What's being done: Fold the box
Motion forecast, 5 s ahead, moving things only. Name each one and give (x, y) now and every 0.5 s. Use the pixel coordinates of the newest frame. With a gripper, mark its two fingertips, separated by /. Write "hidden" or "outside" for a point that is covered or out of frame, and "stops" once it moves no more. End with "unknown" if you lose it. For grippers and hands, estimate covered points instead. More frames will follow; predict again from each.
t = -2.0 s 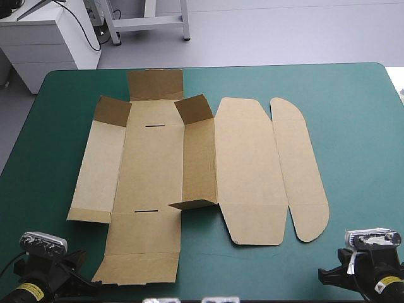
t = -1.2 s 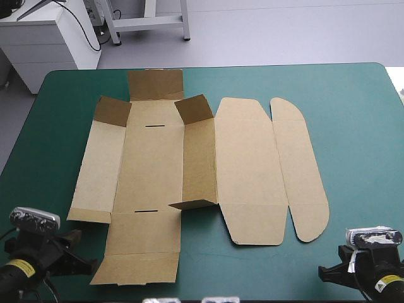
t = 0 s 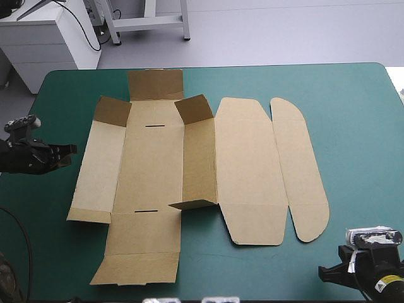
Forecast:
brown cardboard box: (195, 174) (195, 174) (195, 174) (196, 174) (196, 174) (194, 172) (196, 167) (212, 177) (240, 207) (249, 211) (255, 213)
left gripper: (71, 162)/(69, 163) (73, 173)/(71, 177) (85, 175)/(79, 180) (98, 176)/(87, 182) (110, 177)/(95, 185) (106, 172)/(99, 177) (111, 148)/(108, 149) (149, 129)/(147, 126) (211, 132)/(211, 127) (226, 140)/(225, 134) (234, 149)/(232, 142)
right gripper: (343, 256)/(347, 253) (343, 256)/(347, 253) (343, 256)/(347, 253) (343, 256)/(347, 253) (343, 256)/(347, 253) (343, 256)/(347, 253) (343, 255)/(347, 253) (344, 255)/(348, 252) (345, 254)/(349, 251) (349, 234)/(353, 232) (354, 212)/(358, 209)

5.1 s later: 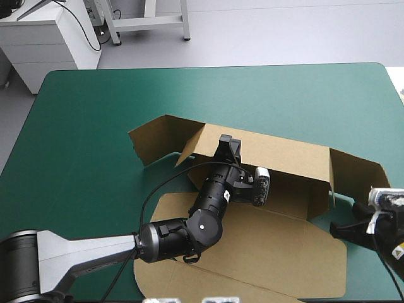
brown cardboard box: (256, 213) (256, 213) (255, 213) (251, 213) (244, 214) stops
right gripper: (355, 210)/(359, 206) (354, 144)/(357, 141) (351, 153)/(355, 149) (354, 166)/(357, 163) (347, 184)/(351, 180) (332, 193)/(337, 188) (323, 199)/(333, 193) (315, 205)/(336, 199) (314, 196)/(336, 195) (318, 191)/(338, 190) (321, 184)/(336, 185)

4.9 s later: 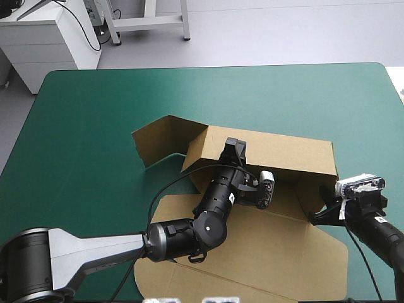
brown cardboard box: (242, 214) (245, 206) (249, 200) (246, 202) (234, 206) (224, 206) (224, 209) (218, 207) stops
left gripper: (241, 152)/(239, 145) (243, 144)/(230, 149) (236, 134)/(211, 138) (205, 115)/(174, 110) (136, 97)/(112, 88) (64, 103)/(53, 100) (62, 134)/(58, 131) (66, 142)/(63, 140) stops
right gripper: (320, 187)/(336, 189) (323, 175)/(334, 176) (326, 166)/(335, 167) (319, 157)/(327, 158) (304, 146)/(312, 146) (287, 141)/(294, 141) (273, 142)/(281, 142) (268, 142)/(279, 140) (275, 120)/(291, 121) (272, 132)/(289, 131) (265, 148)/(281, 146)

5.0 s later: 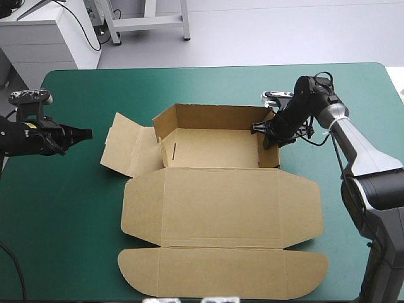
brown cardboard box: (217, 205) (232, 195) (223, 165) (215, 150) (217, 157) (211, 163) (204, 172) (196, 180) (200, 183) (200, 185) (196, 190)
left gripper: (68, 143)/(65, 140) (66, 131)/(63, 129) (82, 115)/(80, 113) (92, 110)/(91, 107) (104, 111)/(103, 108) (110, 116)/(109, 111) (120, 123)/(119, 119) (129, 131)/(129, 126) (139, 137)/(134, 137) (142, 137)/(131, 141) (138, 134)/(124, 138)
right gripper: (265, 149)/(280, 146) (282, 132)/(291, 129) (306, 105)/(315, 104) (316, 94)/(324, 94) (300, 98)/(308, 98) (278, 102)/(285, 102) (264, 106)/(271, 106) (249, 111)/(257, 111) (247, 115)/(255, 114) (246, 119)/(254, 118) (247, 123)/(255, 122)

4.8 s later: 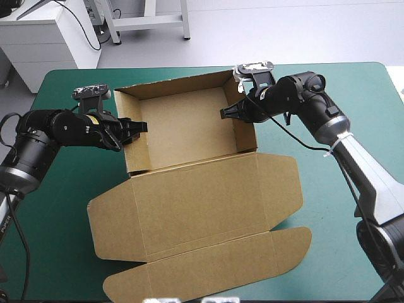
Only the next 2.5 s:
brown cardboard box: (197, 187) (194, 195) (209, 205) (206, 215) (205, 214) (209, 217)
left gripper: (139, 134)/(122, 139) (136, 134)/(126, 136) (156, 139)/(149, 140) (157, 154)/(150, 154) (158, 155)/(151, 155) (175, 161)/(149, 159)
right gripper: (246, 121)/(253, 121) (250, 126)/(258, 125) (262, 137)/(270, 136) (255, 153)/(262, 152) (254, 155)/(261, 153) (246, 154)/(265, 151)

